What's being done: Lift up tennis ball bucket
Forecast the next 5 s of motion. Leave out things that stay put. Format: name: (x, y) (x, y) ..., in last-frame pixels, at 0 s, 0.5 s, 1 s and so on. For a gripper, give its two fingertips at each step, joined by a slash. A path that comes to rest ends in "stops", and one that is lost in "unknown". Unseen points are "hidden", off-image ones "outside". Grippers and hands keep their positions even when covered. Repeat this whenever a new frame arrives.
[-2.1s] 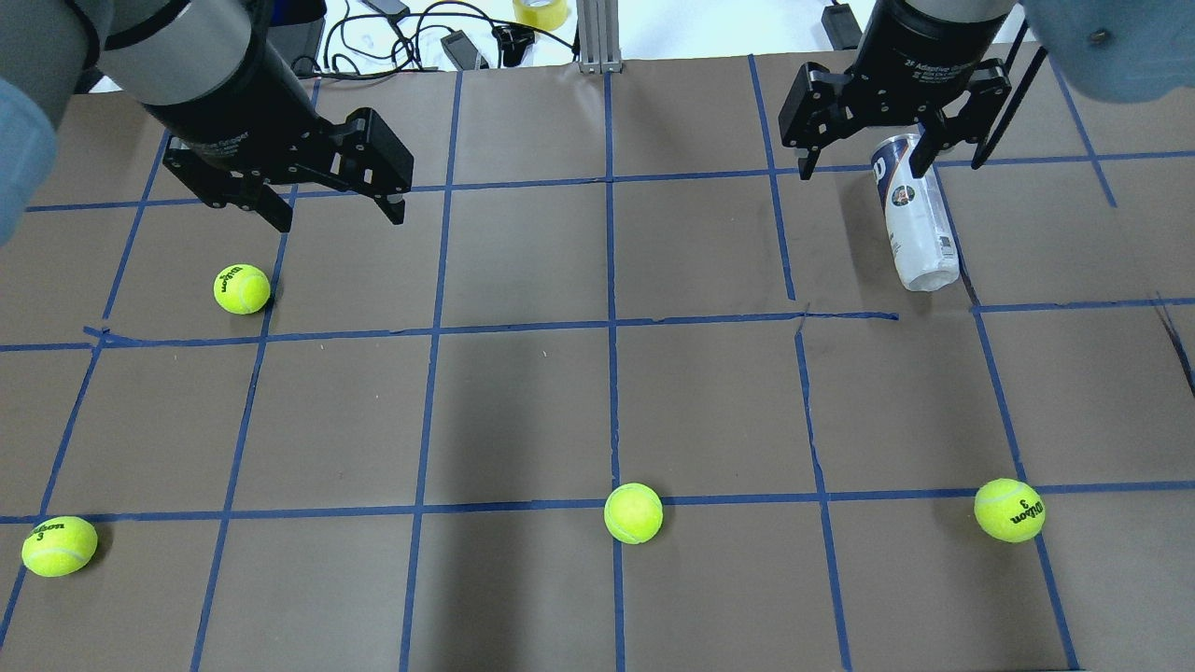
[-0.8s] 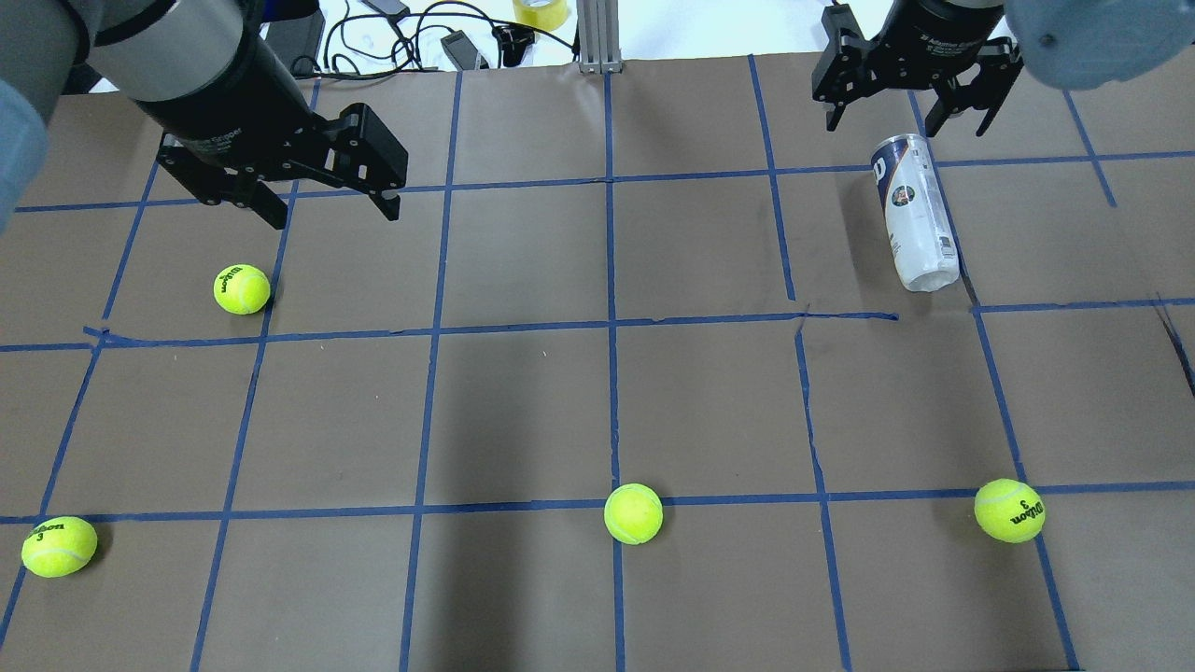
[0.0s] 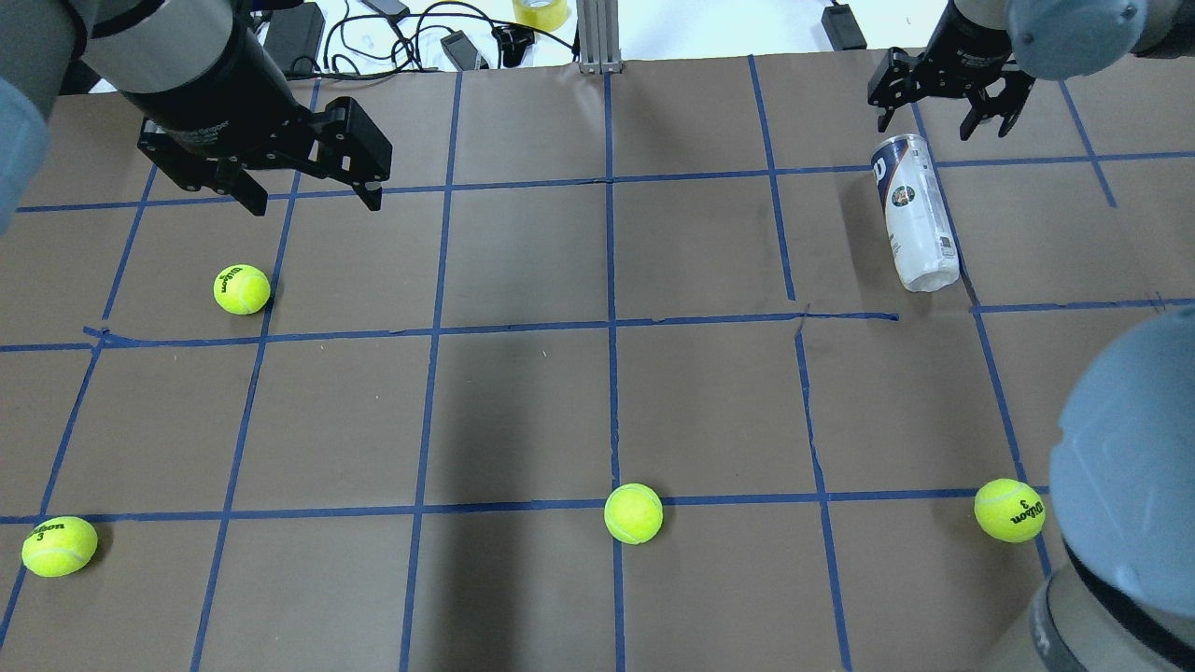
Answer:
white and blue tennis ball can: (915, 211) (915, 211) (915, 211) (915, 211) (915, 211) (915, 211) (891, 201) (832, 180) (720, 209) (669, 237) (624, 261)
robot's right gripper: (885, 123)/(959, 130) (875, 135)/(940, 136) (882, 155)/(944, 154) (874, 160)/(933, 158) (873, 165)/(931, 161) (876, 166)/(927, 162) (867, 147)/(915, 142) (778, 132)/(826, 120) (651, 171)/(694, 145) (578, 219)/(608, 181) (539, 271)/(554, 226)

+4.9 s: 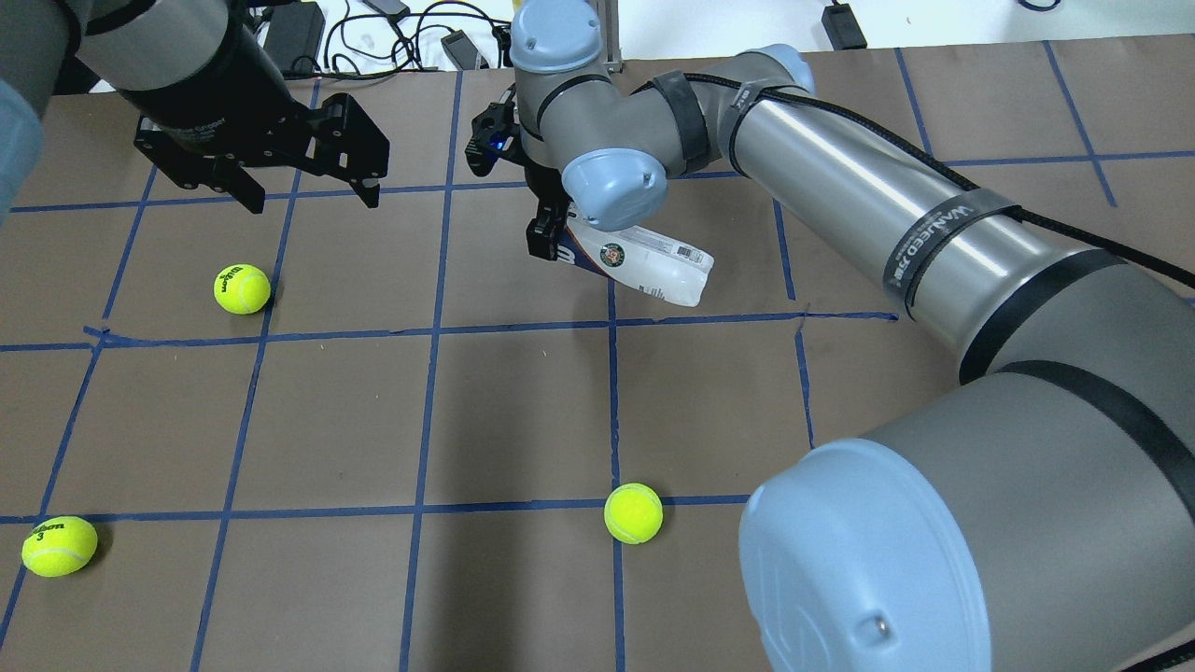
white and blue tennis ball can: (631, 258) (603, 271) (585, 281) (576, 303) (566, 314) (564, 315) (564, 315) (564, 315) (564, 315) (565, 315) (577, 309)
robot's left gripper: (266, 204)/(370, 197) (265, 204)/(370, 196) (265, 203)/(370, 197) (265, 203)/(370, 196) (266, 199)/(370, 192) (273, 198)/(365, 178) (325, 207)/(392, 181) (409, 264)/(456, 233) (466, 303)/(501, 271) (503, 318)/(532, 281) (527, 307)/(546, 282)
robot's right gripper: (551, 256)/(570, 213) (517, 302)/(519, 255) (513, 314)/(507, 267) (508, 332)/(507, 287) (495, 342)/(497, 285) (515, 300)/(523, 241) (628, 224)/(648, 168) (705, 166)/(764, 119) (769, 131)/(861, 99) (828, 113)/(930, 103) (821, 132)/(921, 126)

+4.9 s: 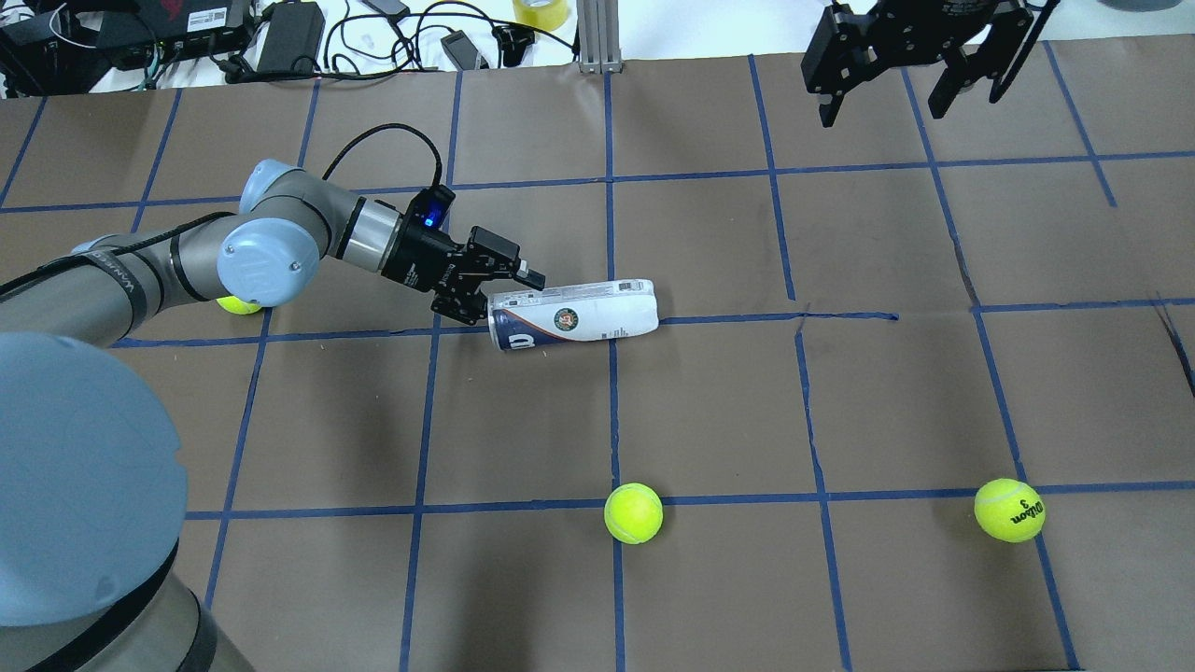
white and blue tennis ball can: (573, 314) (581, 288) (560, 223) (526, 204) (498, 188) (510, 204) (513, 215) stops
robot's left gripper: (522, 313)/(546, 280) (536, 273)/(538, 269) (524, 181)/(527, 178) (508, 152)/(513, 150) (513, 165)/(517, 166) (526, 189)/(530, 190) (529, 203)/(533, 205) (530, 208)/(535, 210) (508, 174)/(556, 189) (476, 119)/(558, 145) (423, 202)/(514, 230)

